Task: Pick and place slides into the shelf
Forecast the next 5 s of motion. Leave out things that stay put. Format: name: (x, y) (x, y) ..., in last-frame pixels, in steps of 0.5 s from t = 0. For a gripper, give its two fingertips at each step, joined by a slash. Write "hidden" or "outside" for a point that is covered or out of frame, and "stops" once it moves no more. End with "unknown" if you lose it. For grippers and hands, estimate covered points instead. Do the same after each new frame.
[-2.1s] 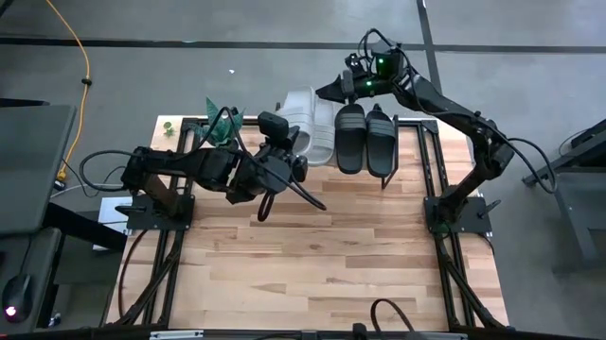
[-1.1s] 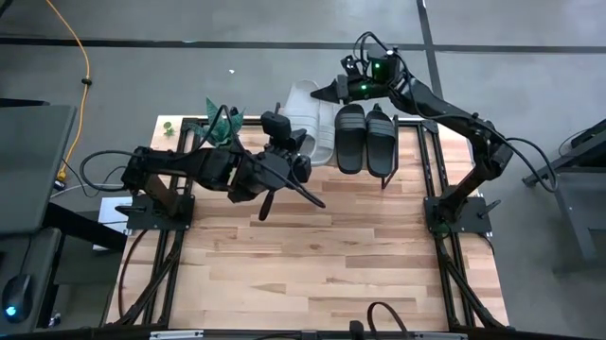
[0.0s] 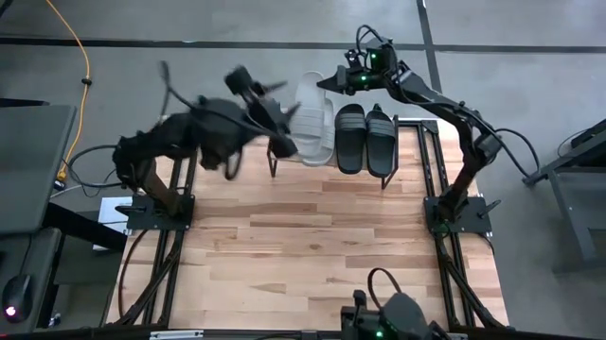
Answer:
white slide sandal: (308, 114) (299, 117) (295, 119) (292, 121) (291, 121) (291, 123) (292, 126) (292, 128) (290, 133) stops
robot's left gripper: (288, 84)/(299, 103) (269, 63)/(283, 82) (274, 67)/(287, 85) stops
robot's right gripper: (317, 85)/(318, 85) (309, 88)/(309, 88) (304, 90)/(305, 90) (300, 93)/(301, 93) (299, 91)/(300, 91) (297, 95)/(298, 95) (299, 96)/(302, 96) (299, 97)/(303, 97) (293, 104)/(298, 106) (298, 100)/(303, 101) (302, 101)/(308, 103)

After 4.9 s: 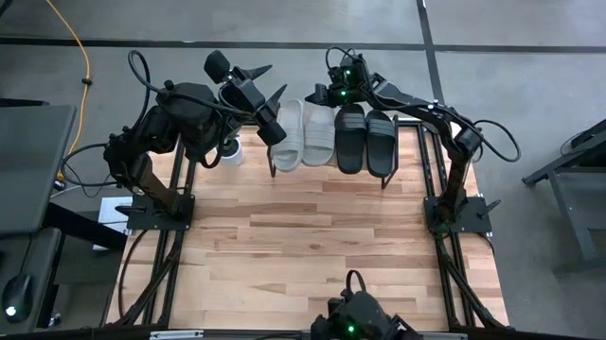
robot's left gripper: (272, 66)/(285, 83) (273, 69)/(285, 86) (281, 90)/(289, 108) (265, 84)/(272, 100) (257, 99)/(257, 100) (224, 92)/(224, 92) (209, 82)/(209, 82) (159, 67)/(159, 67) (121, 64)/(121, 64) (83, 49)/(83, 49) (142, 77)/(142, 77)
robot's right gripper: (304, 100)/(310, 101) (297, 90)/(301, 90) (313, 72)/(315, 70) (340, 66)/(340, 65) (383, 62)/(383, 62) (436, 65)/(436, 65) (475, 60)/(475, 60) (472, 63)/(472, 63) (481, 61)/(481, 61) (475, 62)/(475, 62) (473, 62)/(473, 62)

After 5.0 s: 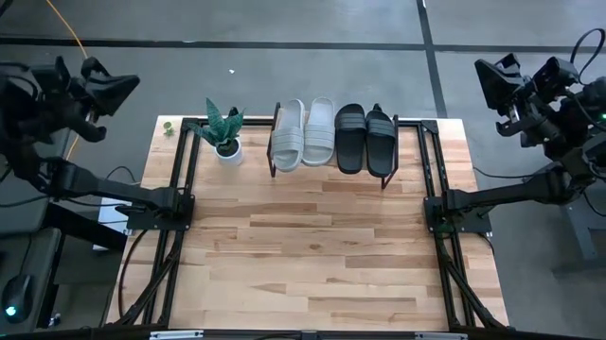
robot's left gripper: (142, 77)/(142, 77) (154, 111)/(154, 111) (205, 138)/(205, 138) (191, 149)/(191, 149) (183, 154)/(183, 154) (185, 154)/(185, 154) (188, 156)/(188, 156) (193, 159)/(193, 159) (208, 162)/(208, 162) (219, 166)/(219, 166) (232, 177)/(232, 177)
robot's right gripper: (473, 62)/(473, 62) (471, 65)/(471, 65) (478, 67)/(478, 67) (504, 80)/(504, 80) (558, 95)/(558, 95) (509, 126)/(509, 126) (474, 129)/(474, 129) (441, 139)/(441, 139) (417, 150)/(417, 150) (405, 156)/(405, 156) (398, 160)/(398, 160)

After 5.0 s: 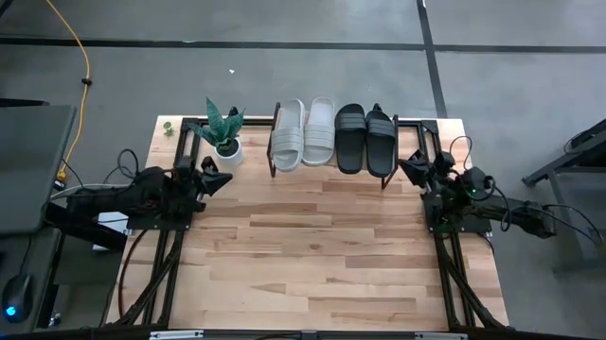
robot's left gripper: (232, 177)/(232, 177) (238, 182)/(238, 182) (240, 191)/(240, 191) stops
robot's right gripper: (398, 160)/(398, 160) (391, 164)/(391, 164) (383, 186)/(383, 186) (378, 190)/(378, 190) (378, 185)/(378, 185) stops

